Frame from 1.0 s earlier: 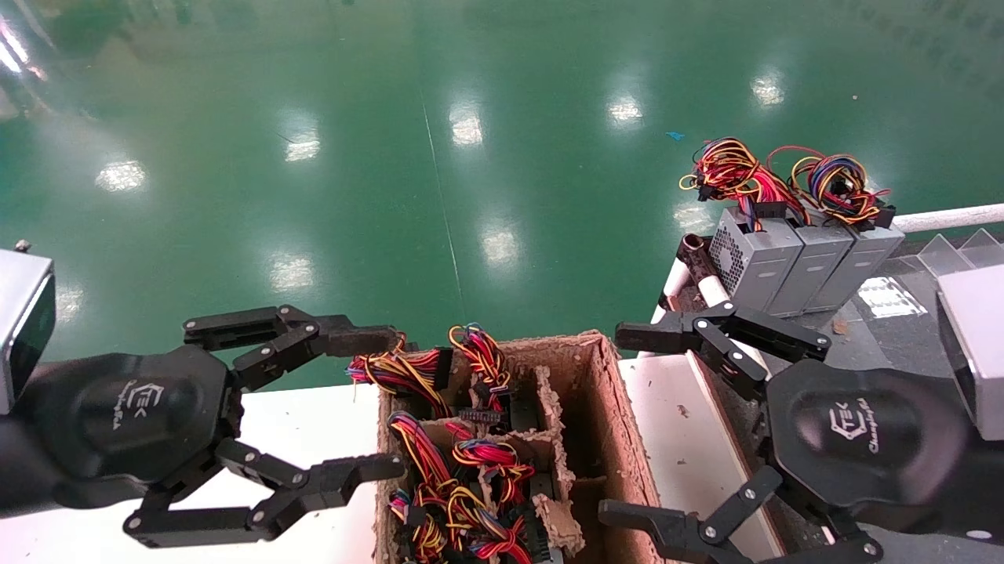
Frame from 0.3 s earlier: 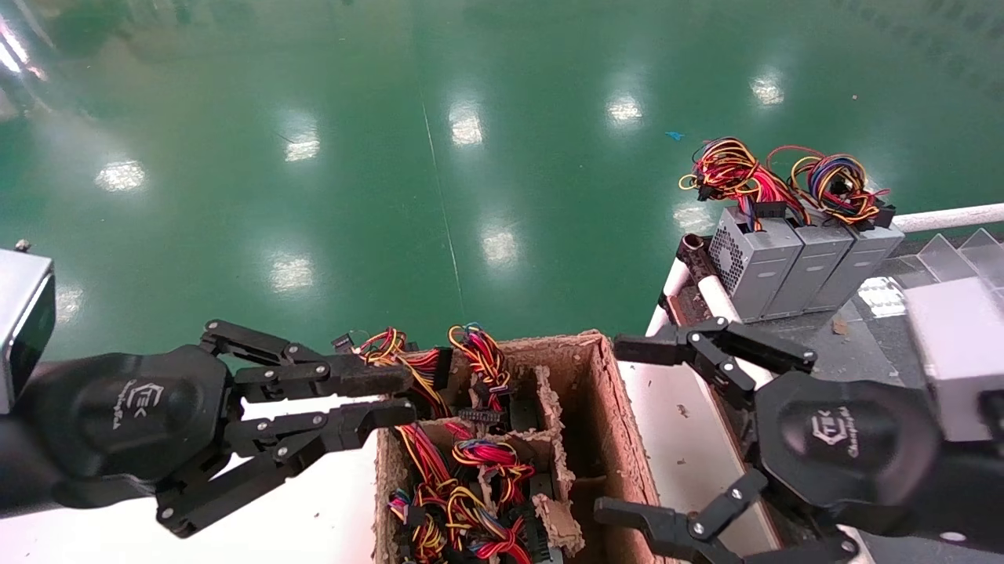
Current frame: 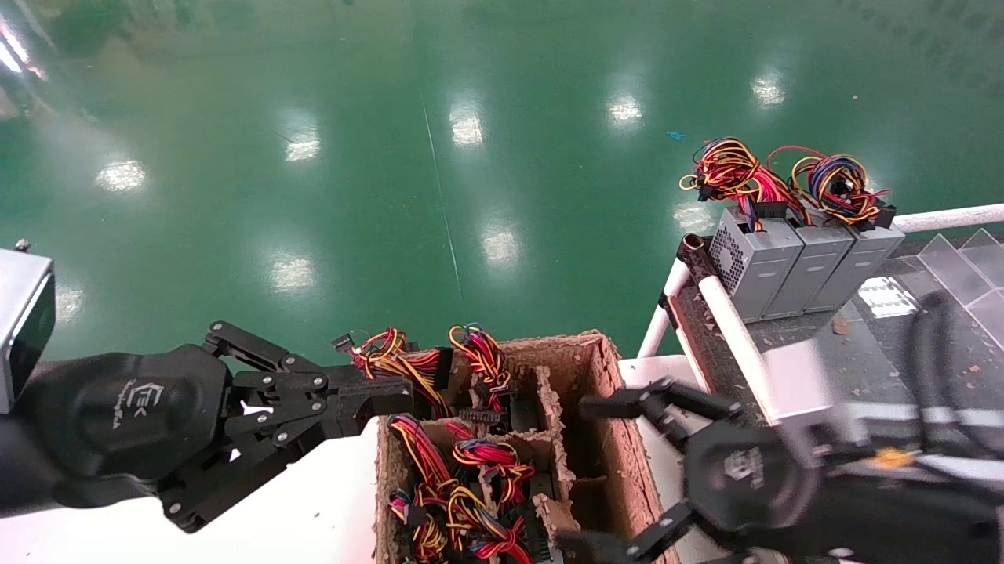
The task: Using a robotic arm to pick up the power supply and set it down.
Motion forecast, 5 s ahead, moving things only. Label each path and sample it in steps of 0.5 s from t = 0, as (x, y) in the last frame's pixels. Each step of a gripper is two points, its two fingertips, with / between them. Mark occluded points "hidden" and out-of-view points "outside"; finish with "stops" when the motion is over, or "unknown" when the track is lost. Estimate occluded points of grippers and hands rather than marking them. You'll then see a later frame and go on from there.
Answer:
gray power supply with colored cables: hidden hidden hidden hidden hidden hidden (439, 555) (482, 518) (615, 344) (772, 273) (860, 292)
robot's left gripper: (413, 406)/(413, 387) (413, 405)/(413, 388) (408, 434)/(408, 363) (392, 472)/(394, 336) (380, 492)/(383, 325) stops
robot's right gripper: (558, 544)/(575, 434) outside/(501, 524) outside/(452, 560) outside outside outside outside (474, 449)/(478, 436) (651, 227)/(655, 216) (844, 135)/(851, 126) (976, 161)/(984, 153)

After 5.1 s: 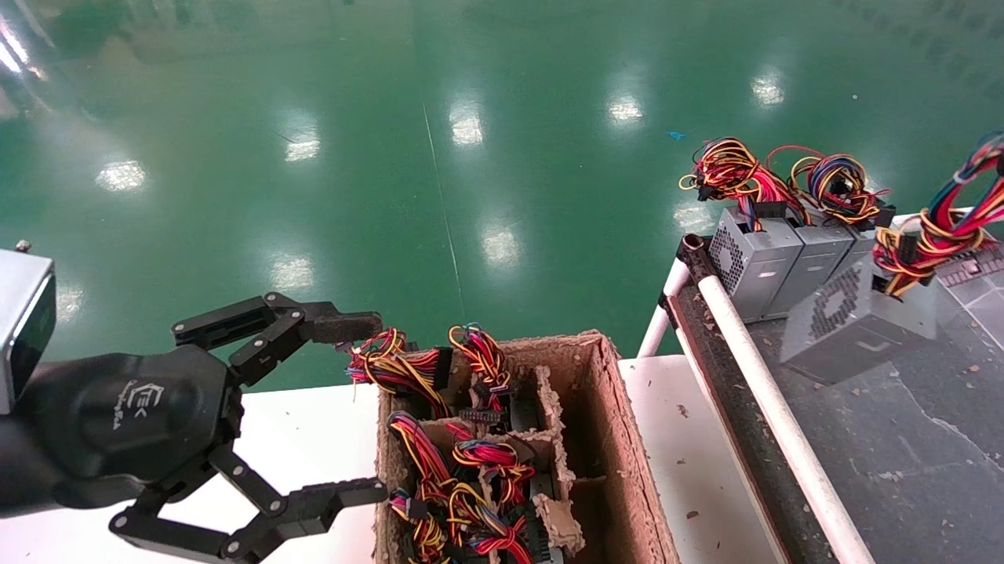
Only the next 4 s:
gray power supply with colored cables: (875, 298) (839, 287) (803, 277) (789, 277) (788, 285) stops
robot's right gripper: (979, 175)/(987, 167) (911, 208)/(917, 201) (846, 168)/(852, 161) (828, 157)/(834, 150) (822, 156)/(835, 141) (764, 199)/(792, 160) (706, 272)/(738, 203) (654, 363)/(678, 268) (611, 488)/(622, 355)

